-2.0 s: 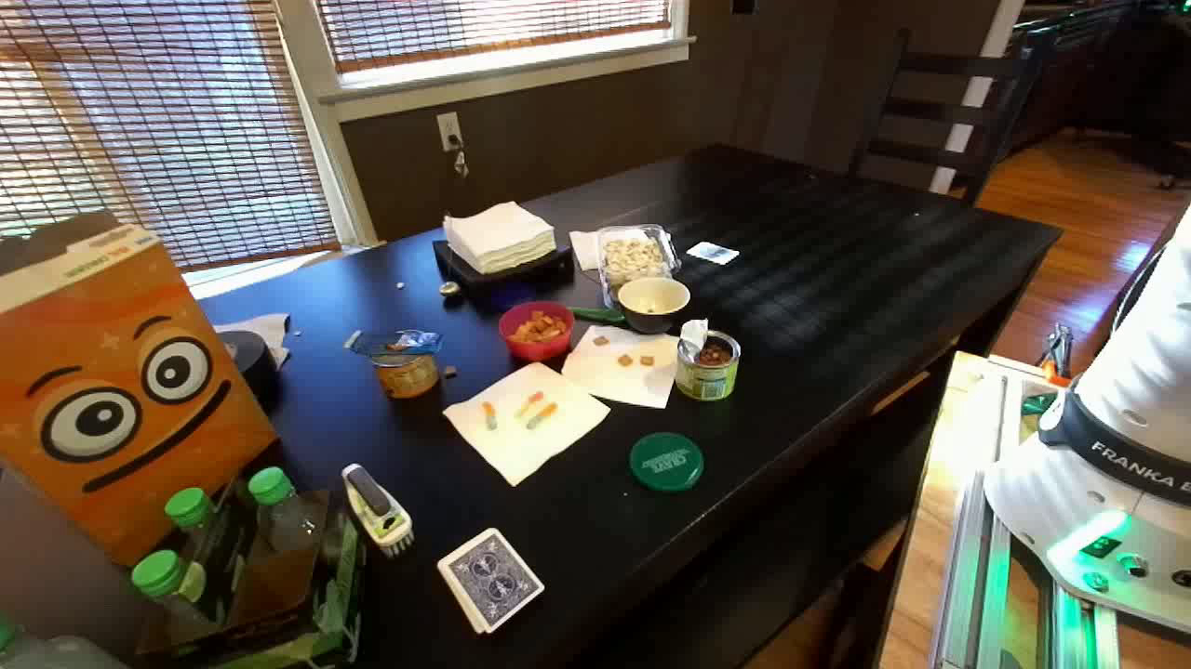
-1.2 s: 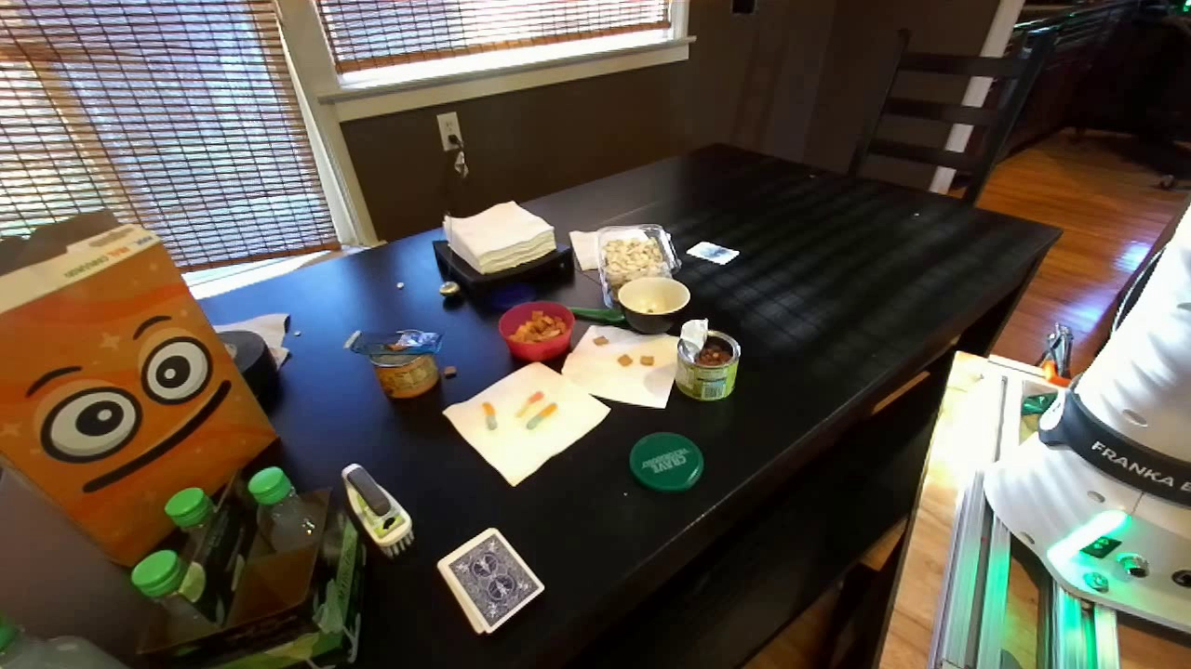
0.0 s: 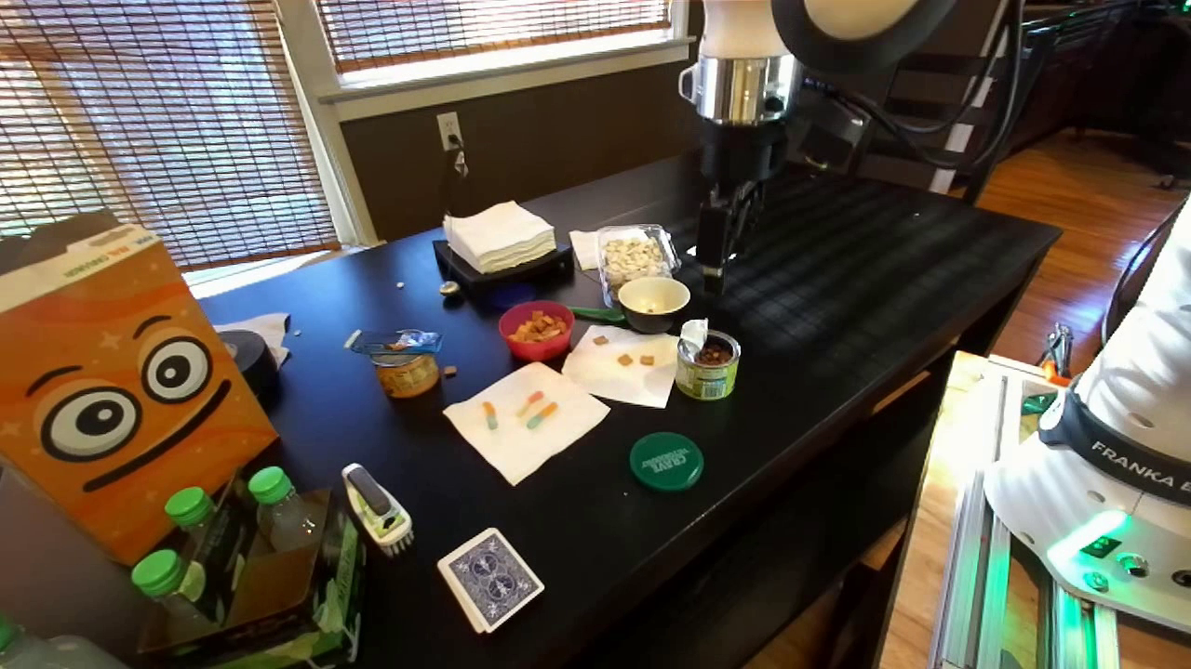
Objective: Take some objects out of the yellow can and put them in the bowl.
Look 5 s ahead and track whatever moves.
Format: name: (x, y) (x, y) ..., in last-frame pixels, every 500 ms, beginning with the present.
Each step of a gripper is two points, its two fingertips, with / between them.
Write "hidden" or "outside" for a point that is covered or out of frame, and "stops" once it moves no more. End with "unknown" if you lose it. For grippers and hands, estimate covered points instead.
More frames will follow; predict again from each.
gripper: (738, 253)/(713, 288) (729, 269)/(702, 304) (736, 292)/(707, 323) (724, 331)/(705, 348) (707, 354)/(705, 355) (717, 353)/(710, 359) (730, 340)/(705, 360) (726, 345)/(703, 365) (719, 352)/(698, 371) (708, 365)/(704, 370) (708, 366)/(704, 369)

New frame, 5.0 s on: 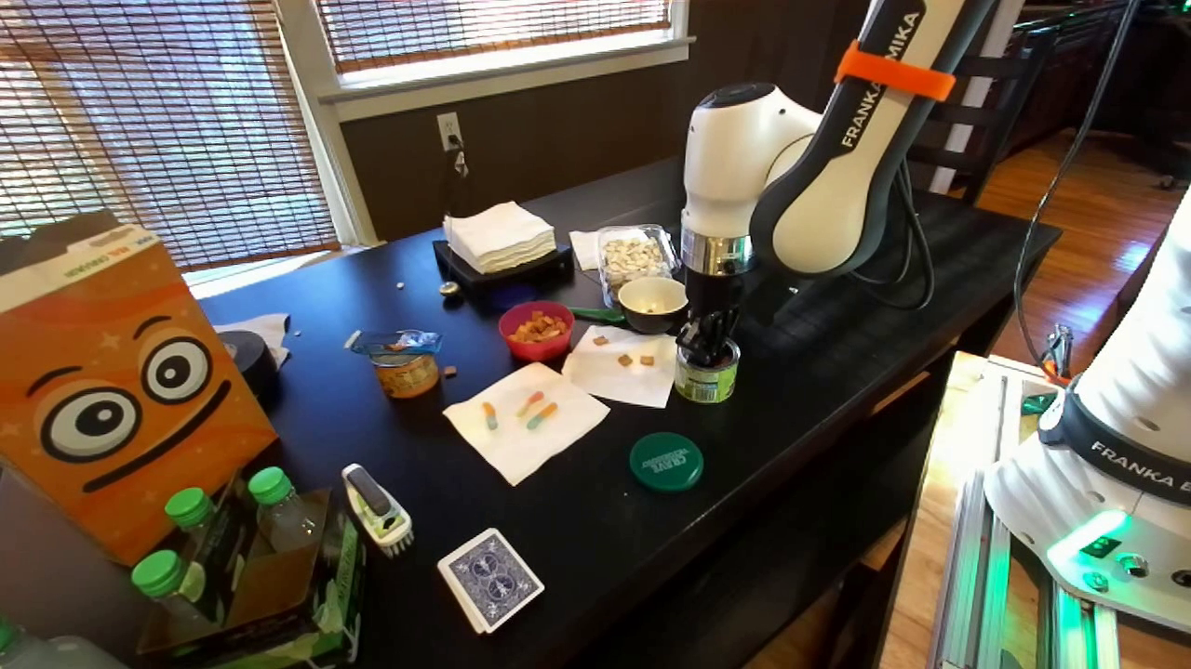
gripper: (708, 366)/(704, 369) (708, 359)/(704, 362) (713, 341)/(708, 344) (724, 306)/(720, 309) (701, 254)/(697, 256) (667, 253)/(664, 256) (660, 264)/(649, 274) (669, 256)/(642, 277) (709, 281)/(683, 300) (725, 321)/(712, 330) (705, 333)/(704, 334)

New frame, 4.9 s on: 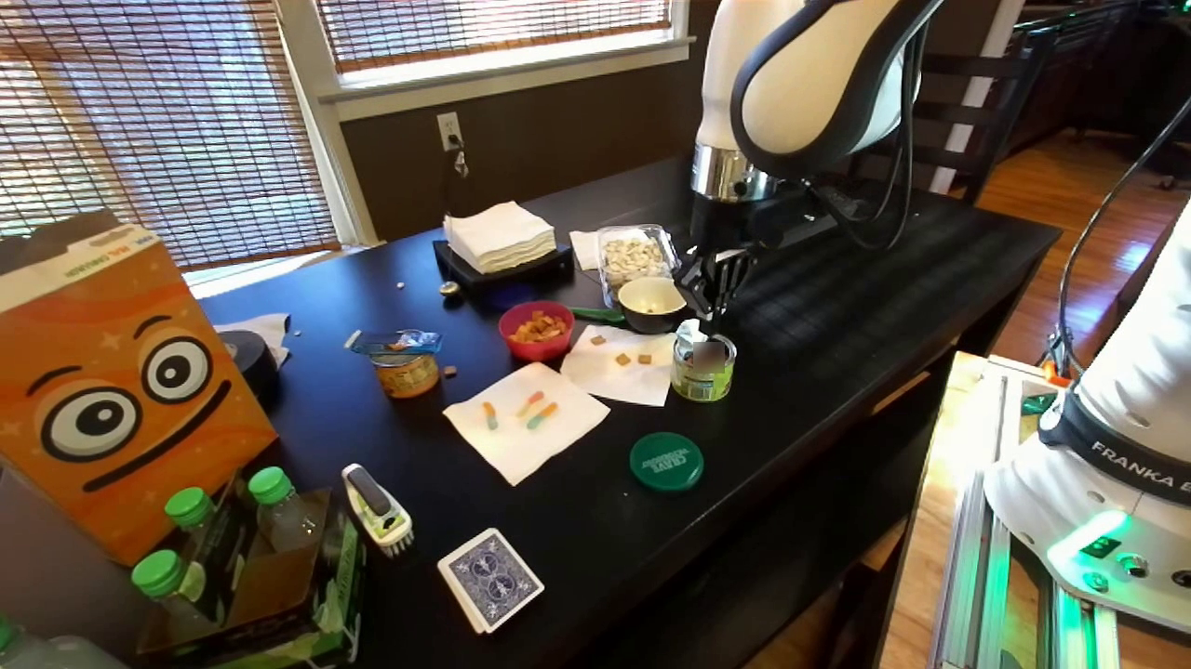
gripper: (707, 331)/(706, 331) (711, 348)/(710, 349) (716, 353)/(707, 358) (720, 357)/(709, 362) (722, 356)/(702, 367) (715, 361)/(700, 370) (709, 366)/(703, 369) (708, 364)/(702, 367) (708, 348)/(702, 351) (715, 324)/(709, 327) (708, 281)/(702, 284)

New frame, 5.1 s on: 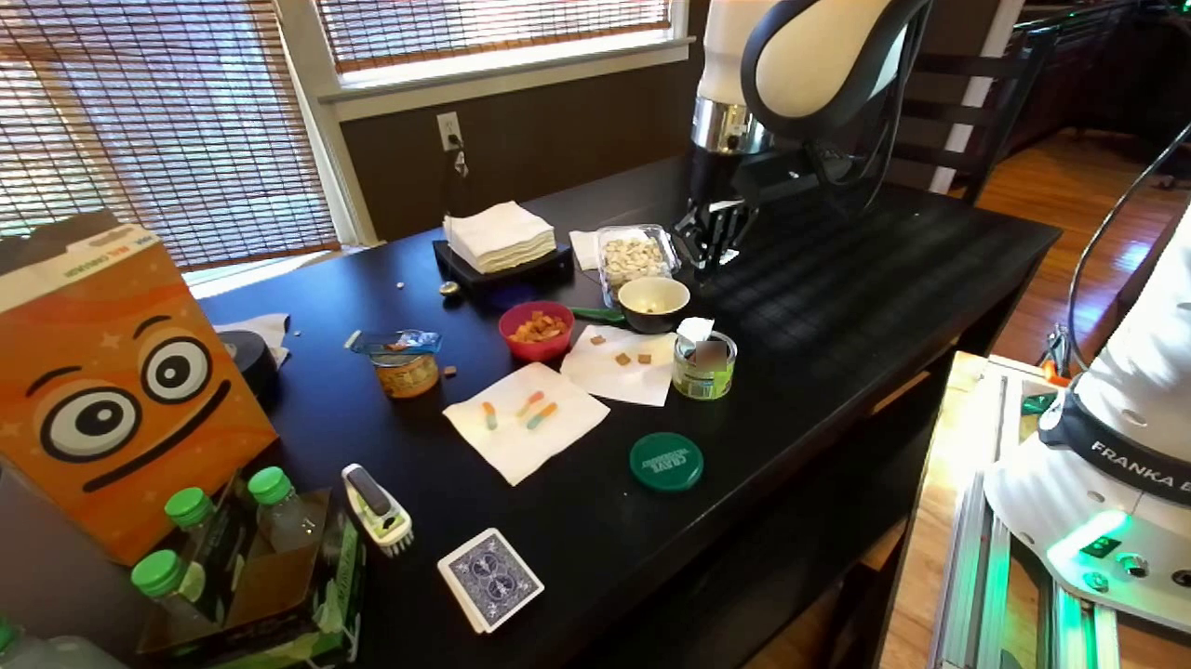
gripper: (705, 275)/(699, 278) (676, 245)/(670, 247) (669, 251)/(654, 258) (684, 247)/(647, 264) (701, 284)/(676, 300) (714, 324)/(709, 327) (714, 338)/(702, 346) (714, 349)/(701, 357) (717, 351)/(703, 359) (717, 350)/(696, 362) (710, 358)/(700, 364)

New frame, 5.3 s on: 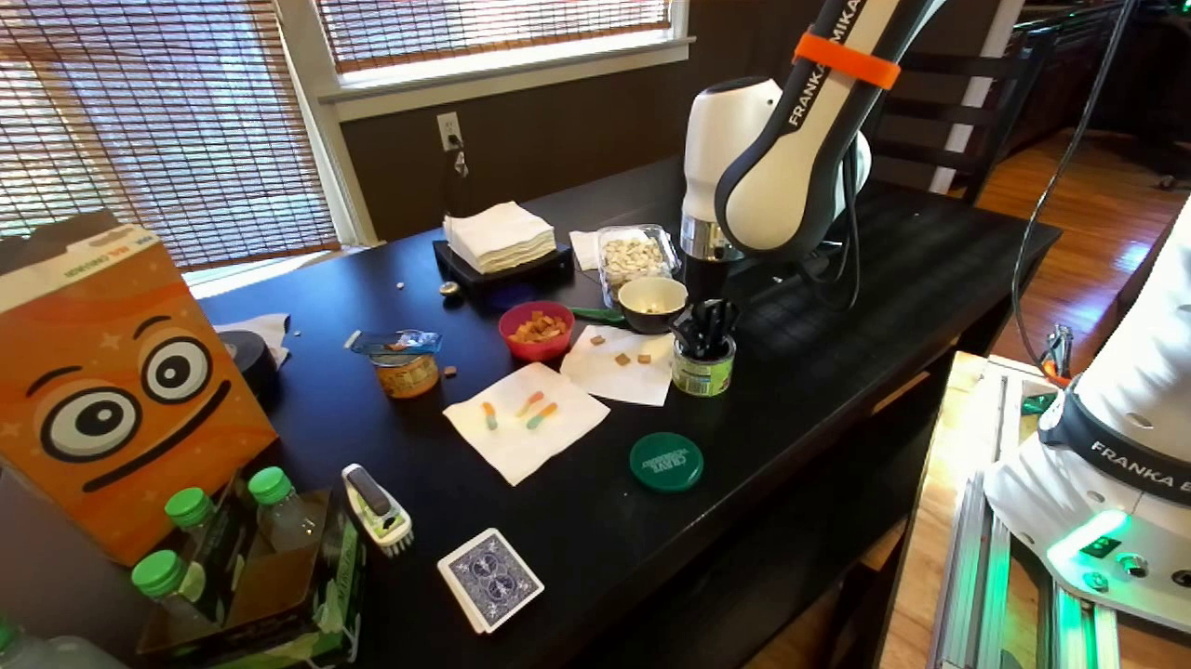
small brown nut: hidden hidden hidden hidden (709, 290) (694, 264) (670, 245) (655, 288) (652, 304) stops
gripper: (709, 358)/(699, 364) (705, 360)/(701, 362) (706, 359)/(703, 361) (711, 347)/(707, 349) (715, 321)/(711, 323) (702, 266)/(697, 268) (671, 237)/(668, 239) (663, 248)/(650, 256) (673, 223)/(639, 241) (712, 203)/(669, 223) (746, 204)/(702, 223)

